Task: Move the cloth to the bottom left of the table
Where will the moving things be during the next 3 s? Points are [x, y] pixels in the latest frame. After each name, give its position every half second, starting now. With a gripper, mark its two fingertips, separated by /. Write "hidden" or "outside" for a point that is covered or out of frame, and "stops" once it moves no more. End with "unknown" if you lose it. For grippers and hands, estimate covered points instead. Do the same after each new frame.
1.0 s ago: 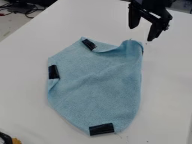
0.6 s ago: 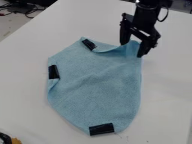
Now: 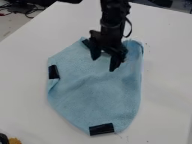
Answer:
light blue cloth with black tape: [97, 86] [97, 86] [97, 86] [80, 95] [72, 99] [58, 103] [55, 104]
black robot gripper: [94, 60]/[111, 71] [81, 73]/[97, 83] [73, 83]/[90, 93] [51, 101]/[69, 111] [42, 105]/[59, 116] [31, 103]/[47, 116] [37, 85]/[55, 98]

